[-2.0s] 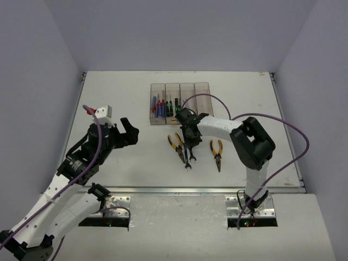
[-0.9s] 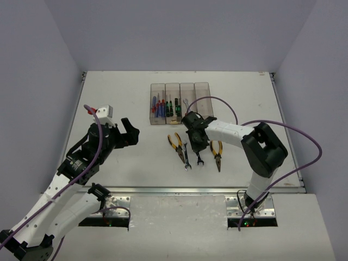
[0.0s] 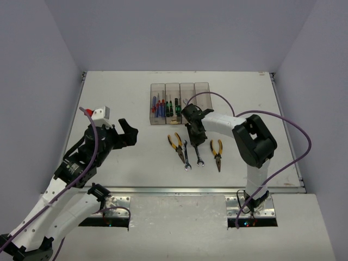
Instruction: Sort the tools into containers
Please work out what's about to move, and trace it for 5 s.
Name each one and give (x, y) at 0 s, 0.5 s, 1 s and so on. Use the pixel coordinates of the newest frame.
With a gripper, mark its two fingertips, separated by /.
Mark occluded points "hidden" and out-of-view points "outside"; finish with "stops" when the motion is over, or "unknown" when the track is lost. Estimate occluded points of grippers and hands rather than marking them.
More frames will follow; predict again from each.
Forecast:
large silver wrench: (197, 152) (197, 152) (197, 153) (199, 153) (195, 129) (190, 104) (187, 106) stops
right gripper: (193, 146)/(198, 145) (194, 148)/(198, 147) (194, 149)/(199, 148) (196, 150)/(201, 148) (192, 125)/(197, 124) (188, 100)/(192, 99) (185, 103)/(195, 102) (181, 122)/(195, 120) (181, 147)/(191, 147) (182, 152)/(189, 152) (187, 155)/(192, 154)

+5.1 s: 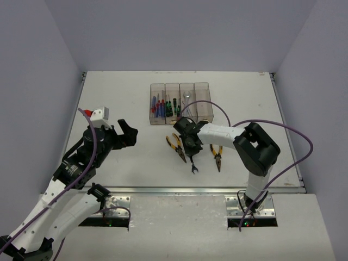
slim silver wrench: (191, 159) (200, 153) (200, 139) (200, 139) (201, 139) (203, 142) (201, 136) (192, 114) (188, 103) (189, 107) (189, 107)
right gripper: (188, 156)/(193, 155) (195, 149)/(201, 147) (194, 134)/(205, 132) (195, 137)/(207, 136) (199, 138)/(205, 138) (201, 141)/(205, 140) (199, 134)/(203, 134) (190, 111)/(194, 111) (192, 108)/(198, 107) (210, 132)/(223, 129) (210, 149)/(222, 147)

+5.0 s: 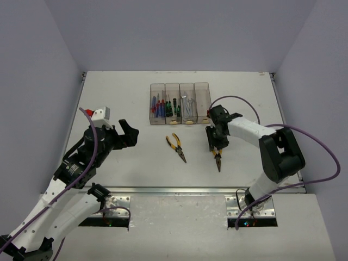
yellow-handled pliers: (217, 154) (214, 142) (208, 121) (203, 99) (201, 101) (203, 92) (204, 93) (203, 98) (201, 103) stops
left gripper: (121, 120)/(108, 127) (122, 120)/(108, 127) (123, 120)/(109, 127) (123, 120)/(110, 127) (123, 120)/(110, 127) (123, 120)/(110, 127) (125, 120)/(112, 126) (126, 119)/(113, 126) (125, 119)/(111, 126) (116, 119)/(101, 127) (112, 120)/(96, 129)
right gripper: (210, 151)/(222, 148) (207, 139)/(216, 137) (202, 117)/(209, 115) (196, 95)/(202, 94) (195, 96)/(200, 95) (201, 87)/(203, 85) (202, 88)/(204, 85) (201, 92)/(205, 88) (193, 100)/(203, 96) (175, 130)/(187, 126) (166, 151)/(177, 146)

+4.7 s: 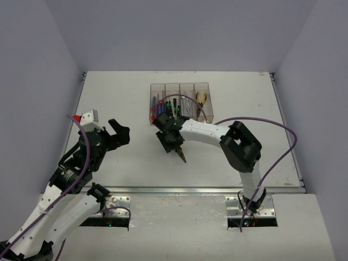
yellow-handled pliers: (177, 147) (183, 146) (183, 145) (184, 145) (185, 147) (185, 147) (192, 130) (203, 91) (203, 94) (202, 98) (201, 101)
left gripper: (111, 120)/(95, 129) (113, 121)/(97, 129) (114, 121)/(98, 129) (115, 120)/(99, 129) (115, 120)/(99, 129) (115, 120)/(99, 129) (115, 120)/(100, 129) (116, 120)/(101, 128) (116, 119)/(96, 125) (116, 117)/(92, 121) (112, 110)/(80, 121)
right gripper: (166, 152)/(178, 147) (165, 150)/(177, 145) (171, 145)/(181, 141) (175, 143)/(181, 140) (178, 144)/(182, 142) (178, 143)/(182, 141) (186, 124)/(191, 122) (199, 85)/(202, 82) (203, 98)/(211, 95) (206, 111)/(219, 108) (219, 129)/(235, 129)

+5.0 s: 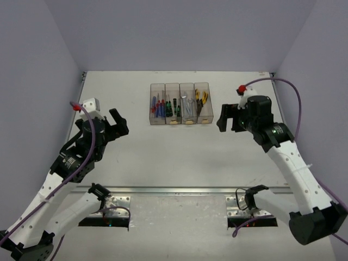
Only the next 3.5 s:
left gripper: (111, 109)/(78, 121) (108, 120)/(74, 130) (106, 122)/(72, 132) stops
right gripper: (221, 131)/(237, 132) (231, 155)/(245, 156) (229, 155)/(243, 156) (228, 156)/(243, 156) stops

